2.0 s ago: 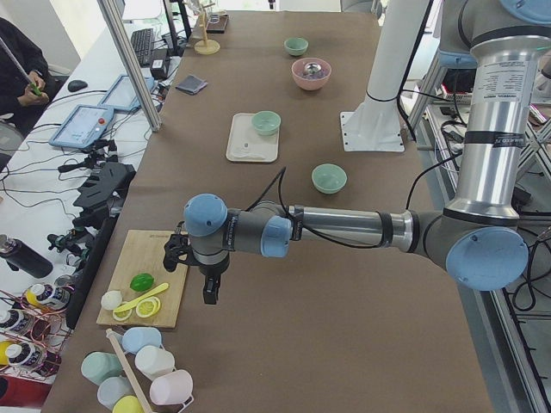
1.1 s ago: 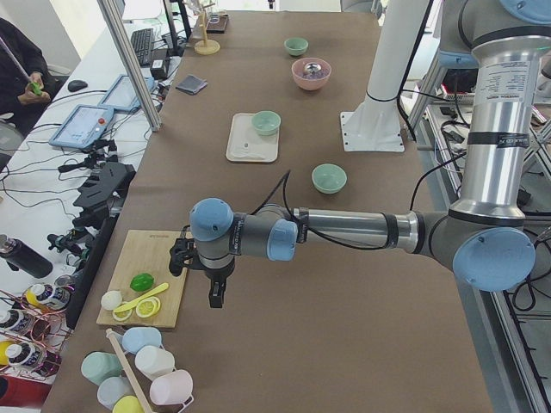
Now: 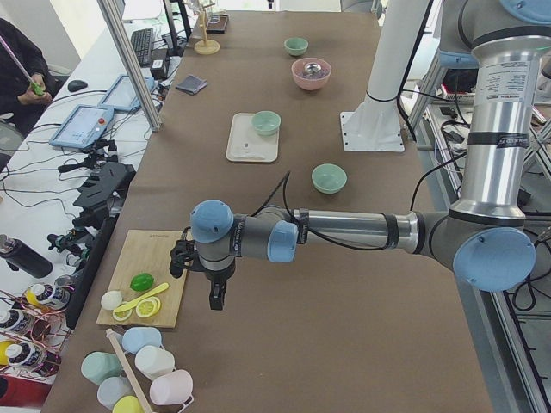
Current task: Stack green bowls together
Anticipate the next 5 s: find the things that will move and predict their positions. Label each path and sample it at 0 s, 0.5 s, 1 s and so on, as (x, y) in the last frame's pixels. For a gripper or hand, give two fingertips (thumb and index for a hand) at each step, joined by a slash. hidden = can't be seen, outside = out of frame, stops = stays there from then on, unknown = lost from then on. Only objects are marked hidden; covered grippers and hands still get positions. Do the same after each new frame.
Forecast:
green-handled reacher stick: (17, 60) (16, 60) (15, 59) (16, 60) (17, 61) (17, 62) (21, 56) (23, 54) (14, 73) (11, 76) (8, 78)
robot's left gripper: (220, 304)/(225, 273) (220, 304)/(225, 273) (220, 304)/(225, 273) (218, 302)/(224, 272) (213, 294)/(220, 264) (210, 248)/(222, 223) (224, 209)/(232, 187) (247, 187)/(250, 166) (284, 179)/(284, 160) (307, 188)/(307, 171) (318, 188)/(317, 172)

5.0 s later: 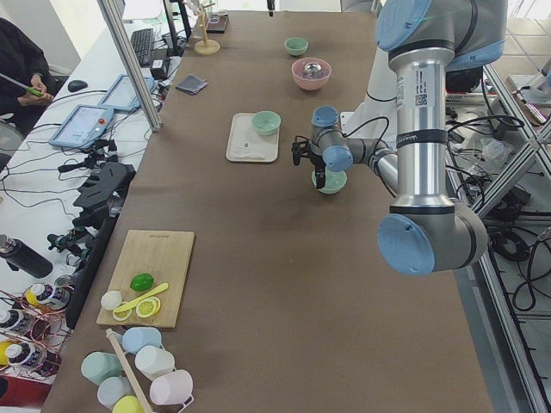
green bowl: (329, 178) (329, 178) (329, 178) (329, 178) (329, 178) (328, 178) (326, 176) (316, 167) (307, 158) (295, 146) (283, 134)
green-handled reacher stick: (8, 78) (7, 79) (6, 80) (6, 80) (5, 79) (6, 78) (9, 75) (9, 67) (9, 59) stops
hand on the left: (38, 95)/(47, 99) (37, 95)/(47, 99) (36, 95)/(46, 100) (35, 96)/(45, 100) (35, 96)/(45, 99) (36, 96)/(45, 99) (37, 96)/(47, 101) (37, 90)/(47, 95) (37, 84)/(47, 89) (40, 84)/(50, 89) (42, 85)/(52, 90)
hand on the right: (34, 85)/(40, 90) (34, 85)/(40, 91) (34, 85)/(39, 92) (34, 86)/(38, 92) (35, 86)/(37, 93) (37, 88)/(37, 94) (42, 92)/(40, 98) (44, 87)/(40, 91) (45, 82)/(40, 85) stops
robot's left gripper: (318, 188)/(317, 172) (320, 192)/(319, 177) (323, 195)/(322, 181) (326, 194)/(326, 182) (327, 193)/(326, 185) (327, 192)/(327, 187) (327, 190)/(327, 188) (325, 184)/(325, 184) (311, 171)/(311, 171) (287, 152)/(287, 152) (280, 137)/(280, 137)
robot's right gripper: (273, 17)/(274, 11) (273, 17)/(274, 11) (273, 17)/(274, 11) (273, 17)/(274, 11) (272, 17)/(274, 11) (272, 17)/(274, 11) (272, 17)/(274, 11) (272, 17)/(274, 11) (270, 16)/(272, 9) (273, 18)/(275, 11) (286, 25)/(287, 18)

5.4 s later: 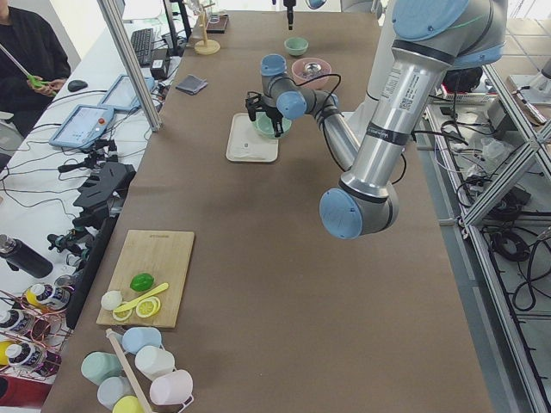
green bowl: (274, 124) (273, 123) (272, 123) (272, 123) (272, 123) (272, 123) (271, 123) (270, 120) (267, 115) (265, 110) (266, 110)
green bowl: (296, 46) (296, 46) (296, 46) (296, 46) (296, 46) (296, 46) (295, 46) (292, 44) (288, 41) (284, 38) (281, 38)
robot's left gripper: (277, 137)/(277, 136) (277, 136)/(276, 136) (276, 136)/(276, 135) (276, 136)/(275, 135) (275, 135)/(275, 135) (275, 136)/(275, 135) (275, 136)/(275, 136) (273, 134)/(273, 134) (269, 126)/(269, 125) (268, 122)/(267, 121) (270, 120)/(270, 119)
robot's right gripper: (291, 30)/(291, 23) (293, 37)/(292, 30) (295, 40)/(293, 33) (296, 42)/(294, 36) (296, 42)/(295, 38) (296, 40)/(295, 40) (295, 40)/(295, 39) (292, 35)/(292, 35) (288, 33)/(288, 33) (284, 32)/(284, 32) (279, 32)/(279, 31)

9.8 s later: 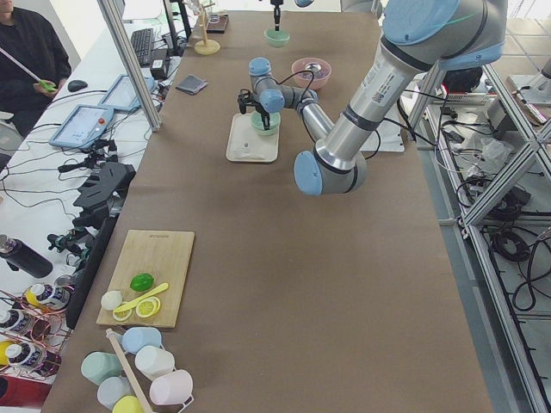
green bowl: (277, 38) (277, 38) (277, 38) (274, 34) (270, 30) (269, 50) (269, 70) (267, 87) (265, 98) hidden hidden
robot's left gripper: (267, 130)/(267, 129) (267, 130)/(267, 130) (266, 130)/(266, 129) (264, 133)/(262, 121) (257, 137)/(256, 120) (252, 145)/(252, 127) (250, 155)/(252, 137) (248, 164)/(251, 146) stops
robot's right gripper: (278, 31)/(278, 31) (278, 31)/(278, 31) (278, 31)/(278, 31) (276, 30)/(277, 30) (272, 23)/(272, 23) (267, 34)/(267, 34) (270, 61)/(270, 61) (268, 81)/(268, 80) (263, 93)/(263, 93) (261, 100)/(261, 100) (261, 104)/(261, 103)

